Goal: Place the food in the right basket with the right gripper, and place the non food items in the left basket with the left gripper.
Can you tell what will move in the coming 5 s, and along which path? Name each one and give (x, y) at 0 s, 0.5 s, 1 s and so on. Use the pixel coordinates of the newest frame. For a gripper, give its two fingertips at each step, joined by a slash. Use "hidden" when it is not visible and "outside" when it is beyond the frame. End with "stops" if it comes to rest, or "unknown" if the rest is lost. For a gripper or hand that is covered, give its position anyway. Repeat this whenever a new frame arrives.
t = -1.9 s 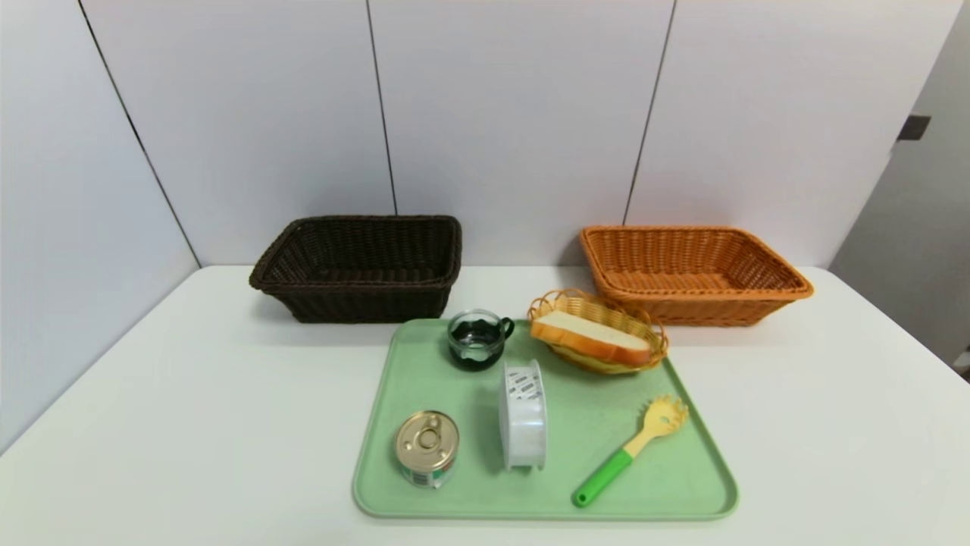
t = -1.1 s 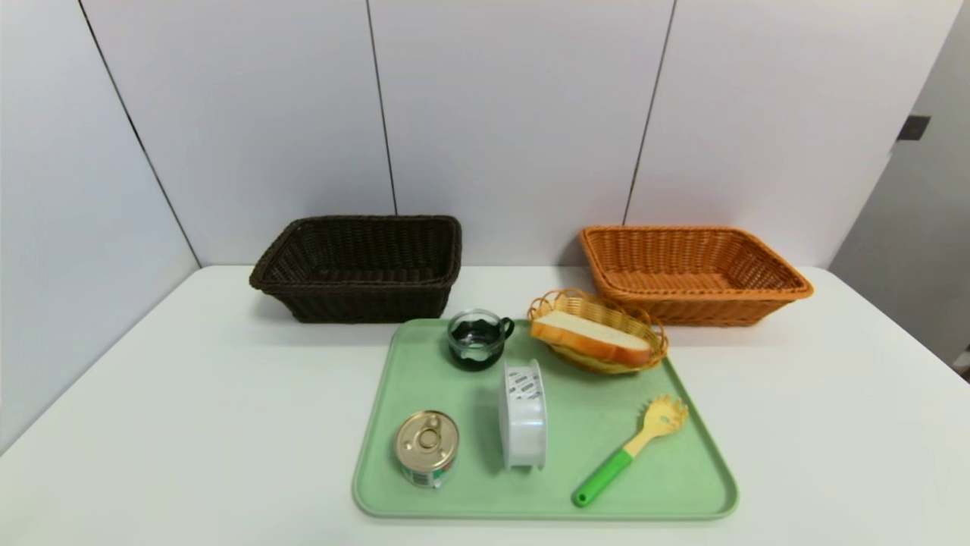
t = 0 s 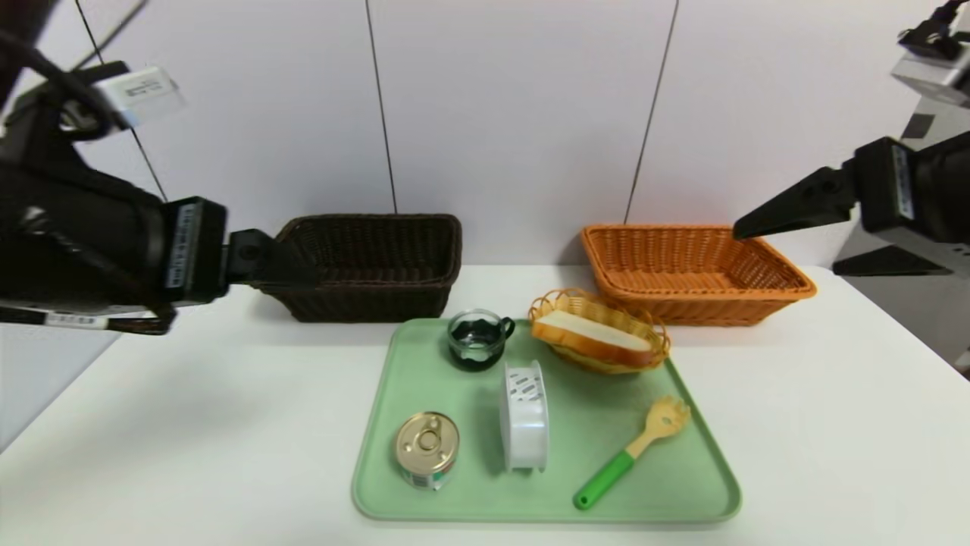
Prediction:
white round plastic container: (523, 416) (523, 416) (523, 416) (523, 416) (523, 416) (523, 416) (523, 416) (521, 416) (521, 400) (488, 327) (363, 213)
left gripper: (318, 279)/(280, 276) (472, 297)/(383, 292) (565, 352)/(434, 346) (572, 377)/(453, 369) (576, 400)/(467, 389) (574, 415)/(473, 402) (562, 419)/(484, 408) (545, 419)/(499, 411) (544, 401)/(502, 394) (513, 324)/(468, 319) (389, 204)/(348, 209)
right gripper: (734, 232)/(832, 268) (714, 278)/(820, 305) (712, 308)/(820, 333) (711, 309)/(817, 335) (714, 309)/(818, 337) (716, 313)/(821, 340) (715, 315)/(821, 343) (714, 315)/(820, 343) (714, 316)/(820, 344) (714, 320)/(818, 350) (714, 324)/(816, 358)

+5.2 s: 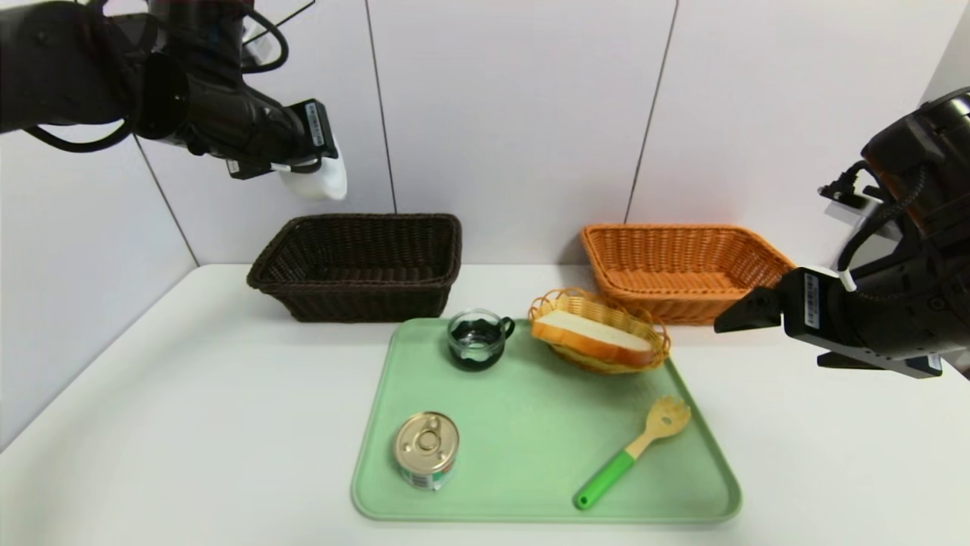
white round plastic container: (314, 167) (316, 226) (324, 250) (341, 262) (355, 273) stops
left gripper: (339, 156)/(300, 165) (337, 218)/(301, 227) (343, 243)/(308, 250) (352, 215)/(301, 222) (358, 190)/(293, 196) (342, 186)/(273, 189) (350, 198)/(277, 198) (349, 203)/(276, 202) (347, 206)/(274, 205) (341, 212)/(269, 210) (342, 214)/(269, 213)
right gripper: (714, 326)/(815, 361) (717, 322)/(819, 362) (724, 334)/(826, 375) (708, 304)/(796, 362) (691, 275)/(763, 353) (672, 266)/(716, 373) (673, 325)/(714, 426) (672, 299)/(677, 403) (658, 296)/(655, 393) (642, 287)/(633, 381) (640, 277)/(629, 370)

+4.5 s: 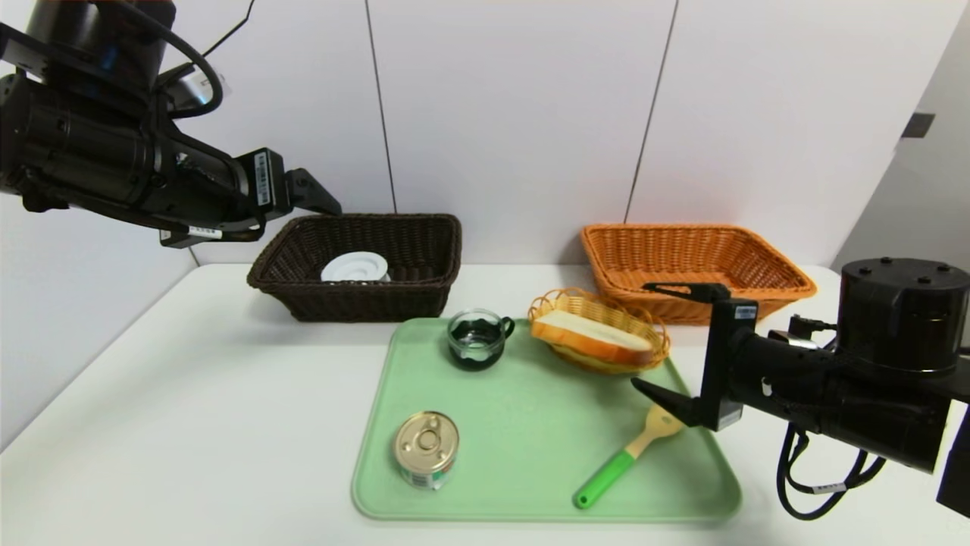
slice of bread: (593, 337) (593, 335) (593, 334) (593, 336) (592, 333) (591, 321) (606, 293) (621, 264) (642, 246) (672, 243) (702, 240)
left gripper: (341, 212)/(268, 211) (342, 214)/(269, 213) (341, 218)/(268, 216) (337, 223)/(265, 221) (336, 225)/(264, 224) (336, 228)/(264, 226) (336, 230)/(264, 228) stops
right gripper: (641, 287)/(632, 381) (640, 276)/(629, 369) (638, 272)/(626, 363) (634, 277)/(623, 366) (629, 285)/(620, 362) (627, 296)/(620, 344) (648, 277)/(646, 314) (669, 257)/(672, 285) (690, 244)/(696, 264) (711, 240)/(716, 256) (732, 236)/(735, 248)

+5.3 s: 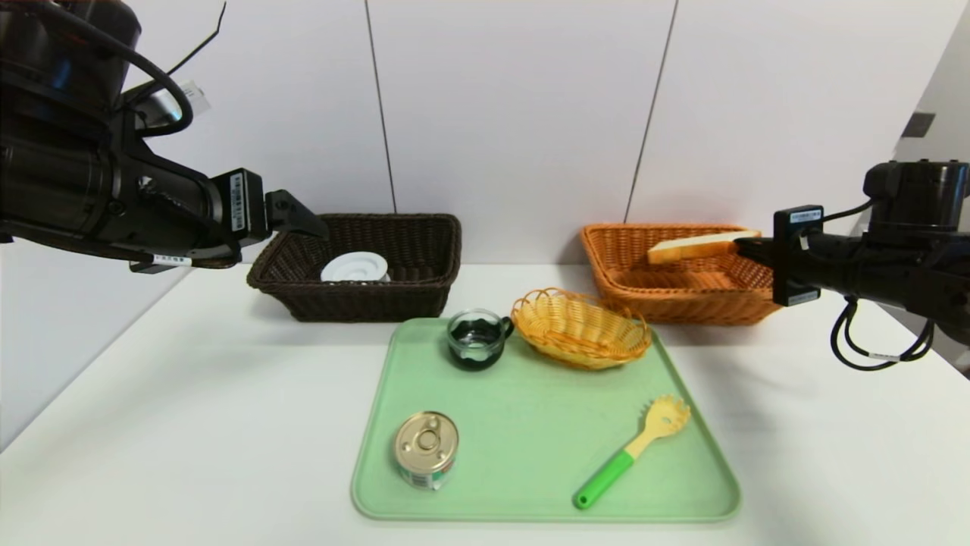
slice of bread: (705, 246) (708, 266) (708, 278) (706, 279) (703, 281) (703, 281) (703, 281) hidden hidden hidden hidden
left gripper: (327, 234)/(255, 232) (326, 235)/(254, 233) (328, 238)/(256, 237) (333, 247)/(265, 245) (338, 255)/(273, 253) (305, 291)/(240, 287) (274, 324)/(208, 317) (249, 331)/(179, 323) (233, 333)/(163, 326) (224, 335)/(154, 327) (221, 337)/(151, 330)
right gripper: (732, 240)/(735, 252) (729, 229)/(732, 259) (730, 231)/(746, 278) (735, 250)/(786, 313) (741, 270)/(826, 347) (667, 318)/(756, 391) (598, 368)/(692, 437) (573, 418)/(666, 482) (572, 423)/(664, 487) (573, 426)/(663, 490) (584, 436)/(648, 481)

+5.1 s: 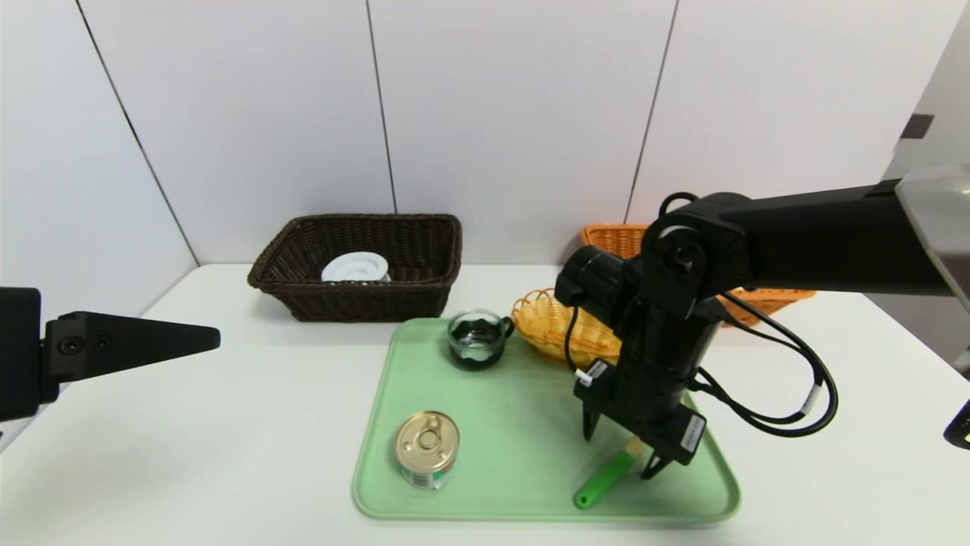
yellow pasta spoon with green handle: (634, 450) (624, 441) (658, 404) (682, 308) (609, 163) (513, 113) (447, 149) (433, 204) (430, 217) (422, 244) (407, 273)
left gripper: (220, 338)/(150, 331) (217, 337)/(148, 329) (214, 336)/(145, 328) (217, 333)/(148, 326) (222, 339)/(152, 331) (226, 342)/(157, 334) (212, 346)/(144, 337) (203, 358)/(136, 349) (199, 365)/(132, 358) (200, 367)/(133, 359) (205, 353)/(139, 346)
right gripper: (588, 440)/(643, 478) (610, 449)/(630, 460) (639, 416)/(659, 429) (656, 319)/(677, 334) (583, 178)/(600, 191) (486, 139)/(500, 148) (424, 184)/(438, 190) (414, 240)/(427, 246) (412, 249)/(426, 255) (407, 246)/(430, 263) (404, 216)/(439, 250)

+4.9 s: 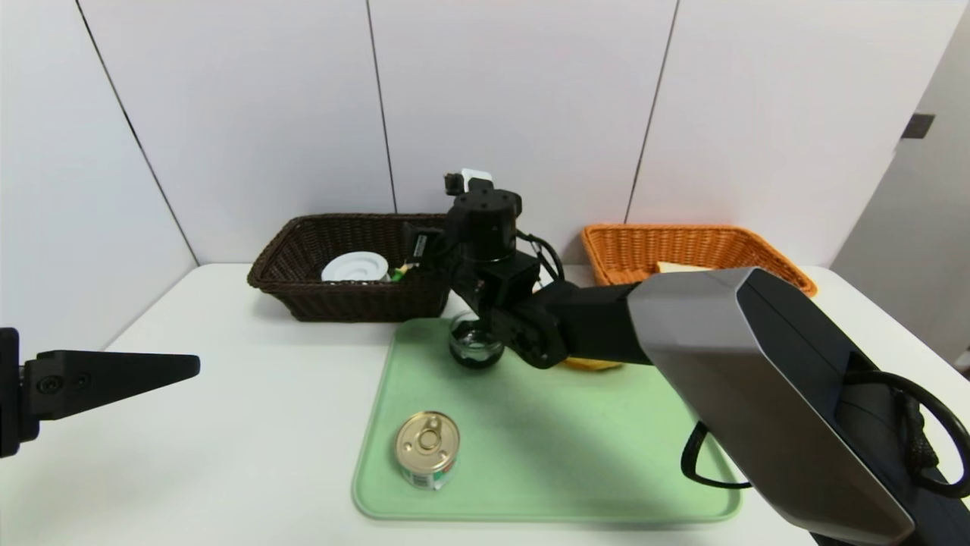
left gripper: (200, 365)/(133, 358) (223, 324)/(158, 318) (314, 346)/(250, 334) (377, 364)/(297, 347) (385, 370)/(303, 350) (379, 374)/(297, 353) (351, 401)/(265, 376) (333, 414)/(247, 386) (318, 420)/(231, 391) (305, 421)/(219, 392) (296, 419)/(212, 391)
right gripper: (403, 231)/(436, 264) (409, 178)/(452, 216) (474, 147)/(555, 199) (580, 134)/(657, 228) (610, 137)/(680, 239) (604, 241)/(684, 305) (579, 390)/(649, 386) (532, 463)/(602, 418) (477, 507)/(549, 434) (439, 523)/(512, 439) (422, 522)/(494, 442)

